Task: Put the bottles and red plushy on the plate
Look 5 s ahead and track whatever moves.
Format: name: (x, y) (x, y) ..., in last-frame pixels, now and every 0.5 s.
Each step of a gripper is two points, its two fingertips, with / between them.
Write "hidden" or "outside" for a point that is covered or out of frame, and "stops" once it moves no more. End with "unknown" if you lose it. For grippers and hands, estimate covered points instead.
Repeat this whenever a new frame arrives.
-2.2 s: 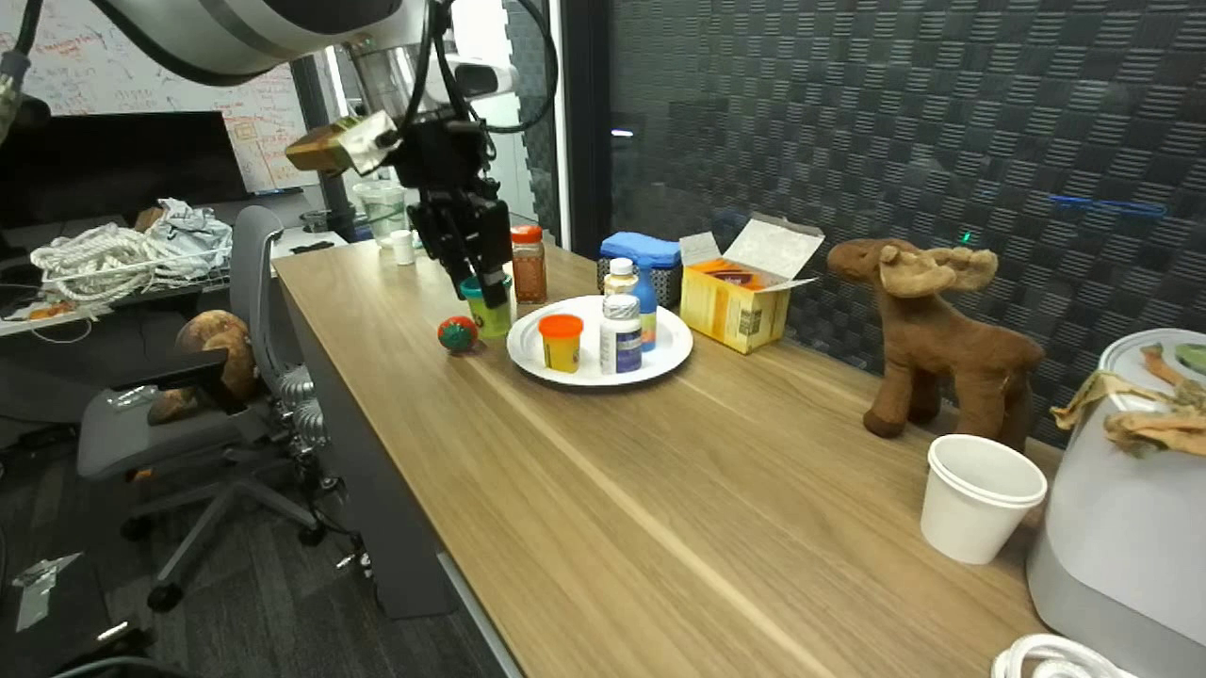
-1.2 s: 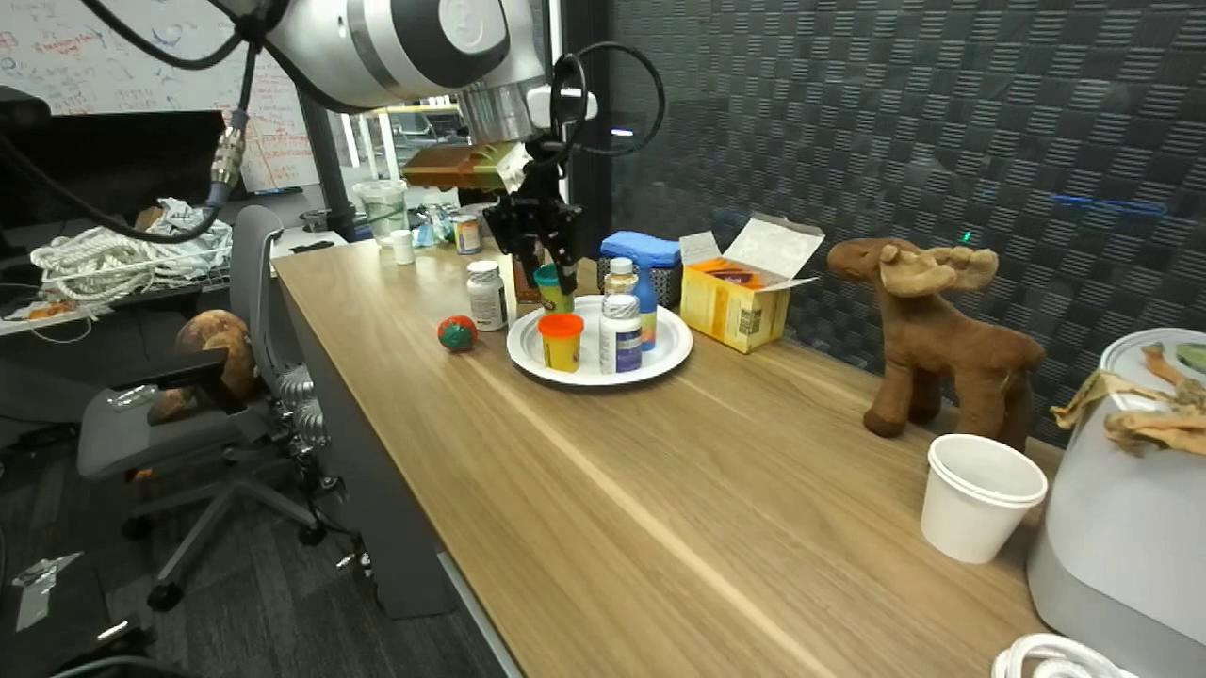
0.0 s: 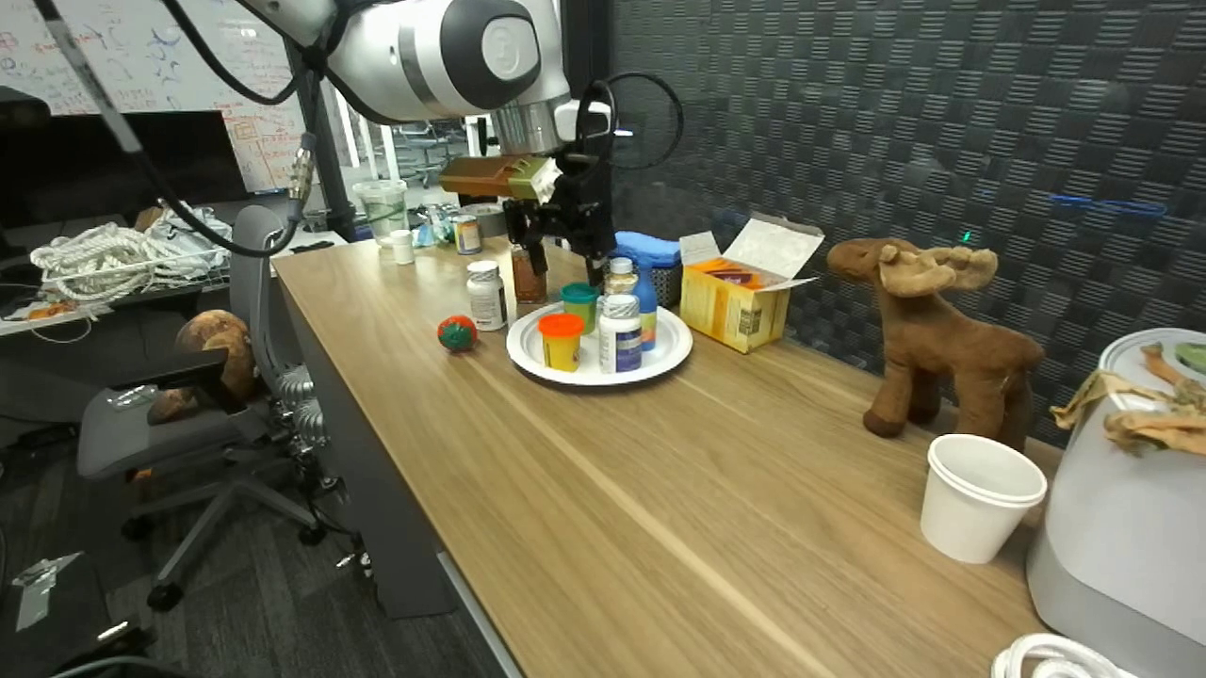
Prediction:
white pill bottle: (486, 296) (486, 296) (486, 296) (486, 296) (486, 296) (486, 296) (484, 295) (483, 278) (503, 260) (544, 264) (585, 268)
gripper: (595, 282)/(543, 273) (555, 207)/(507, 206) (530, 208)/(481, 207) (520, 231)/(473, 230) (496, 254)/(452, 248) (494, 275)/(450, 268) (493, 275)/(464, 270) (480, 260)/(459, 257) (507, 230)/(486, 230) (562, 244)/(540, 245) (592, 241)/(569, 241)

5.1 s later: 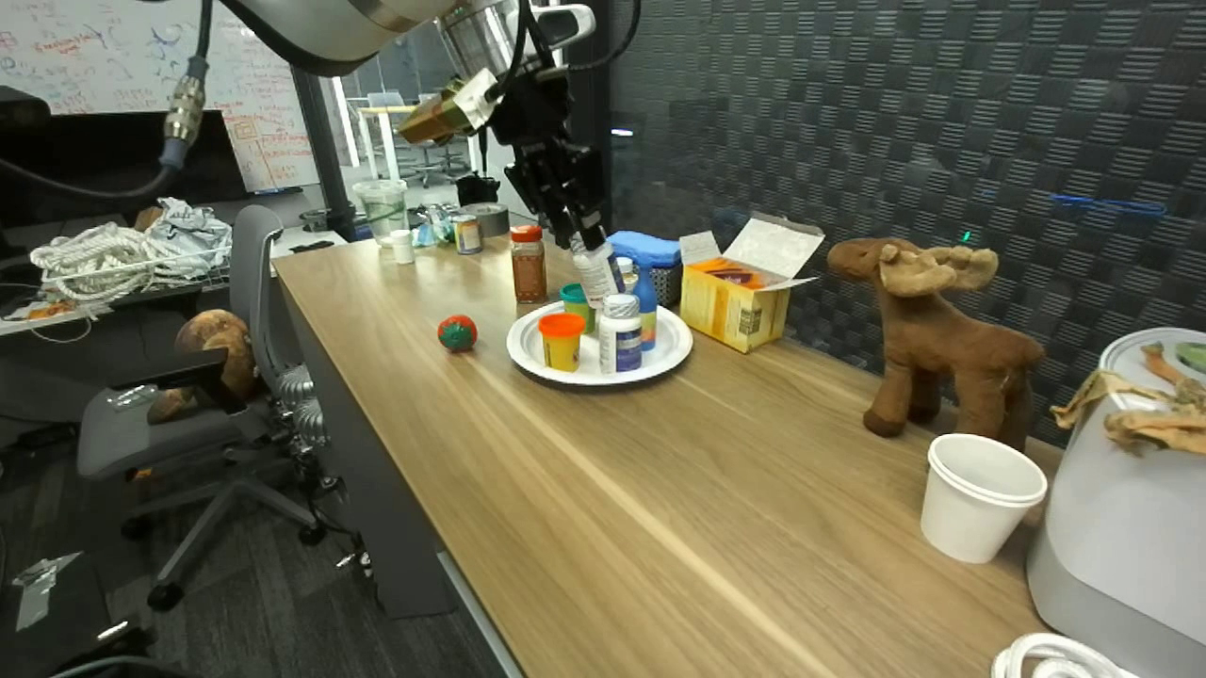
white pill bottle: (596, 269) (594, 293) (595, 311) stops
spice jar with red lid: (528, 264) (528, 264) (528, 264) (528, 264) (528, 264) (528, 264) (528, 264) (528, 264) (528, 264) (529, 247) (508, 226)
gripper: (596, 246)/(573, 246) (601, 271)/(579, 266) (599, 289)/(571, 281) (604, 269)/(558, 258) (559, 202)/(511, 198) (528, 210)/(472, 202) (547, 242)/(489, 235) (554, 236)/(501, 232) (544, 239)/(514, 237) (545, 224)/(516, 223) (523, 190)/(496, 191)

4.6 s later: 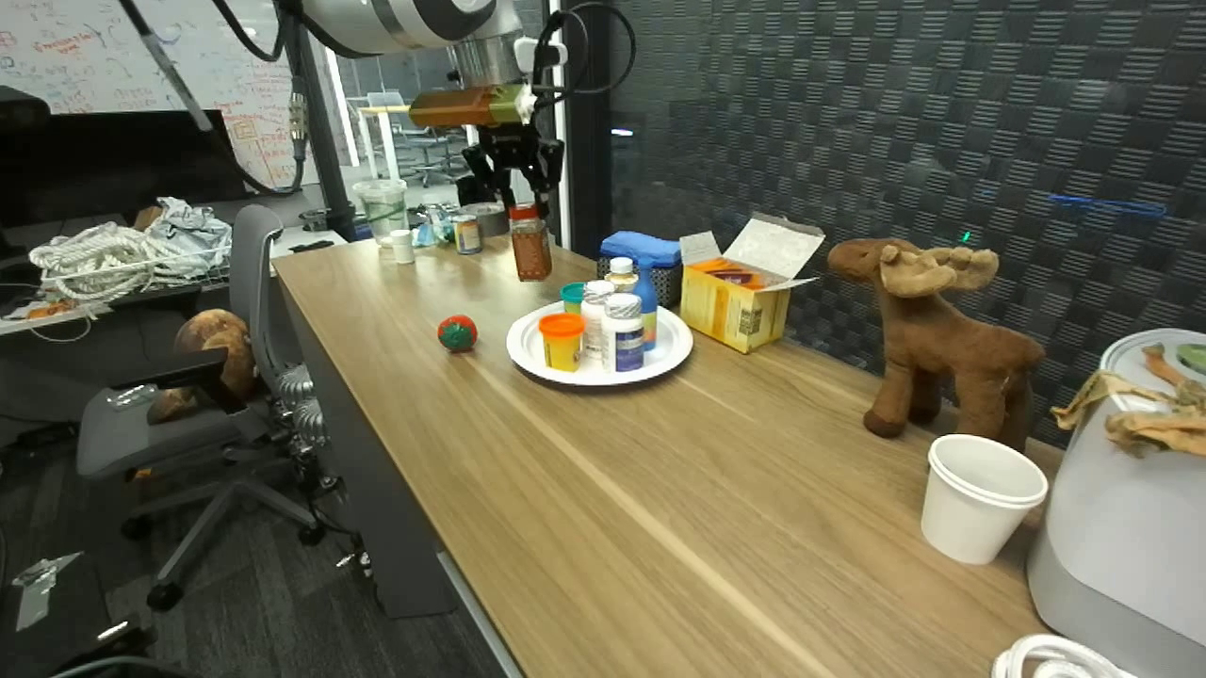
spice jar with red lid: (530, 243) (503, 222) (500, 245) (515, 267) (528, 278) (529, 286) (539, 296) (546, 304) (552, 311) (558, 318) (563, 320)
yellow tub with orange lid: (562, 343) (562, 343) (562, 343) (562, 343) (562, 343) (562, 343) (562, 343) (570, 345) (579, 347) (588, 348) (593, 348)
gripper: (544, 215)/(516, 215) (517, 188)/(491, 190) (504, 205)/(478, 206) (531, 237)/(506, 235) (542, 247)/(518, 239) (540, 263)/(516, 253) (553, 267)/(529, 257) (563, 283)/(540, 273) (570, 285)/(545, 277) (575, 289)/(549, 281) (576, 298)/(540, 287)

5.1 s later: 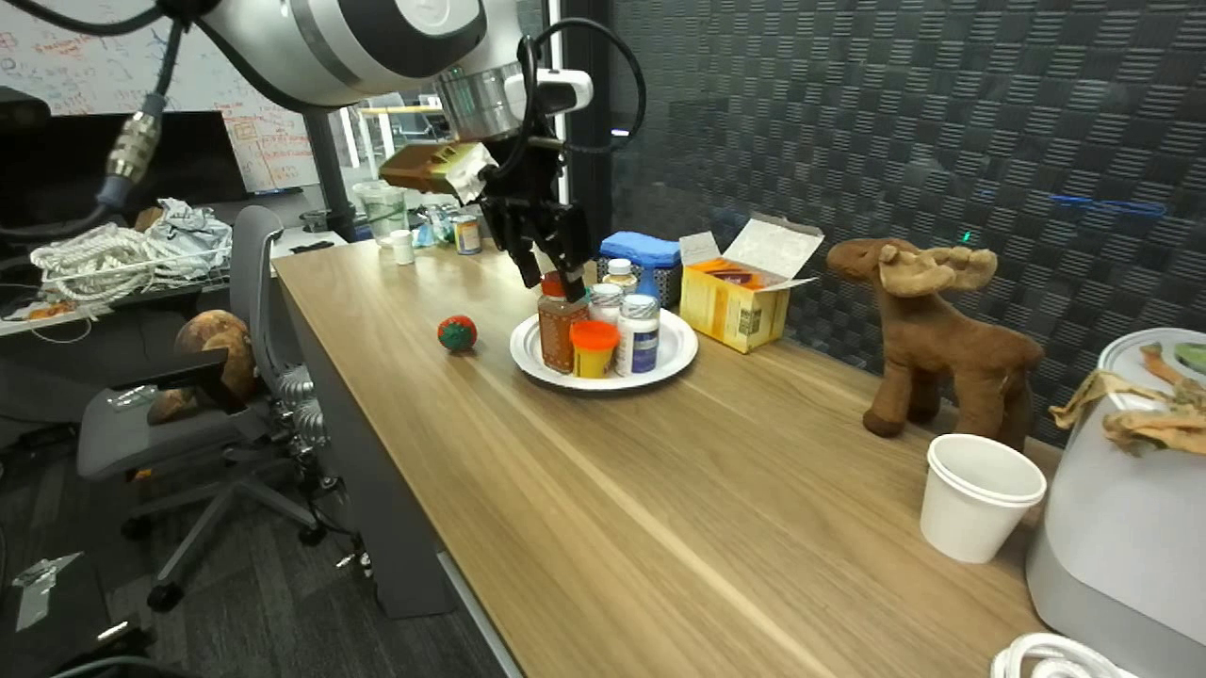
red plush strawberry: (458, 333) (458, 333) (458, 333) (458, 333) (458, 335) (460, 328) (501, 310) (521, 310) (538, 323) (548, 333) (550, 333)
gripper: (576, 297)/(536, 286) (532, 251)/(484, 245) (475, 283)/(444, 269) (471, 332)/(446, 306) (466, 354)/(447, 331) (466, 347)/(451, 332) (507, 324)/(490, 314) (528, 323)/(511, 312) (541, 338)/(519, 323) (543, 327)/(512, 308) (486, 260)/(446, 253)

